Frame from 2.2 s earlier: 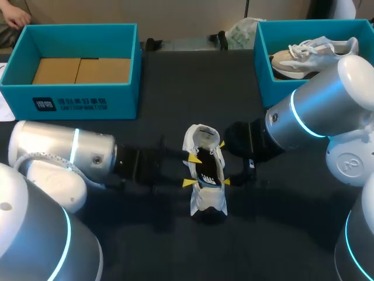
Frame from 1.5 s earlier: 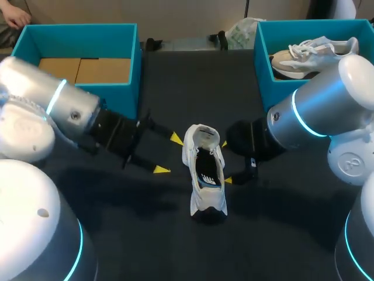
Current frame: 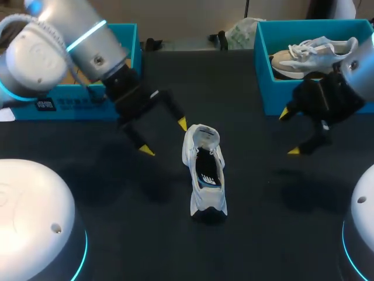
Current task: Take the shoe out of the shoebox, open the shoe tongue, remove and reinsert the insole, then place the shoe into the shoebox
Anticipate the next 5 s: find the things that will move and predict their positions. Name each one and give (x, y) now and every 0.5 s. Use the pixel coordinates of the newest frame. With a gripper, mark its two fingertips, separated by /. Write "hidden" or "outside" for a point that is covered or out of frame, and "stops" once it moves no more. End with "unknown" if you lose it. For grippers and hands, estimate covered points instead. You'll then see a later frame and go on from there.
robot's left gripper: (185, 132)/(156, 153) (194, 122)/(181, 128) (194, 125)/(193, 125) (196, 126)/(195, 126) (204, 149)/(204, 149) (205, 164)/(205, 164) (204, 161)/(203, 161) (207, 168)/(206, 168) (206, 179)/(205, 179) (205, 181)/(205, 181) (211, 188)/(211, 188)

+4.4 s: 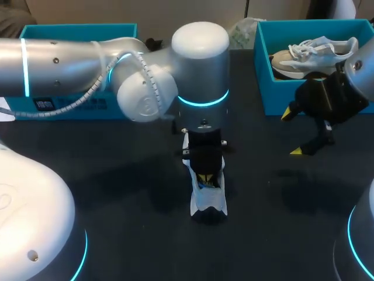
robot's left gripper: (206, 178)/(206, 178) (210, 189)/(209, 189) (209, 194)/(208, 194) (209, 202)/(208, 202) (205, 179)/(204, 179) (204, 166)/(203, 166) (215, 163)/(193, 165) (219, 164)/(187, 166) (222, 152)/(190, 153) (216, 135)/(184, 135) (213, 129)/(191, 128)

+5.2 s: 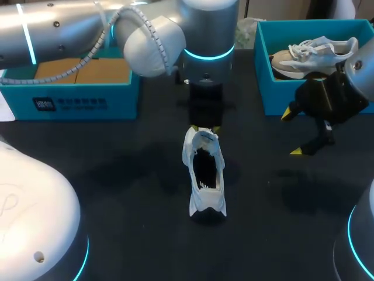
robot's left gripper: (212, 131)/(199, 130) (208, 145)/(197, 145) (210, 151)/(199, 151) (209, 158)/(200, 158) (209, 158)/(200, 158) (211, 168)/(202, 168) (204, 164)/(192, 167) (200, 156)/(168, 168) (196, 157)/(166, 174) (200, 159)/(183, 185) (205, 172)/(204, 205)

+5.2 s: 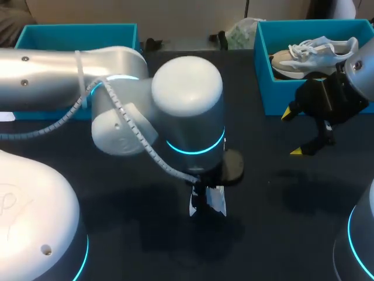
white sneaker with black logo: (205, 173) (205, 173) (205, 173) (205, 173) (202, 164) (200, 155) (200, 134) (198, 117) (188, 100) (155, 80) (118, 65)
robot's left gripper: (206, 178)/(205, 211) (204, 184)/(205, 216) (209, 192)/(210, 224) (209, 205)/(211, 220) (210, 211)/(211, 218) (201, 193)/(201, 200) (201, 169)/(201, 175) (198, 154)/(197, 160) (181, 136)/(179, 142) (141, 110)/(138, 115) (97, 96)/(94, 101)

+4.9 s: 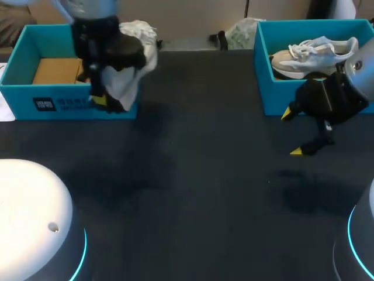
white sneaker with black logo: (124, 66) (78, 56) (33, 46) (10, 39) (9, 31) (13, 29) (19, 29) (31, 31) (42, 32) (45, 44) (54, 38)
robot's left gripper: (104, 98)/(100, 103) (53, 85)/(50, 89) (10, 75)/(6, 79) outside outside (5, 55)/(3, 60) (1, 56)/outside outside outside outside (2, 38)/outside

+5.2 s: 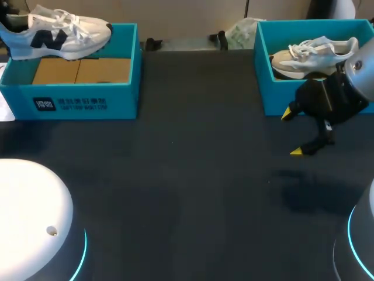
white sneaker with black logo: (57, 36) (67, 54) (72, 65) (76, 76) (77, 79) stops
robot's left gripper: (9, 41)/(3, 41) (22, 59)/(16, 58) (28, 76)/(22, 76) (34, 85)/(28, 85) (36, 91)/(31, 90) (36, 93)/(30, 93) (43, 92)/(23, 90) (45, 83)/(18, 81) (39, 68)/(11, 66) (31, 51)/(1, 52) (25, 33)/outside
robot's right gripper: (294, 154)/(286, 122) (294, 154)/(286, 123) (294, 154)/(286, 123) (294, 154)/(286, 123) (294, 154)/(286, 123) (294, 154)/(286, 123) (294, 154)/(286, 123) (294, 154)/(286, 123) (294, 154)/(286, 123) (294, 154)/(286, 123) (302, 137)/(302, 108)

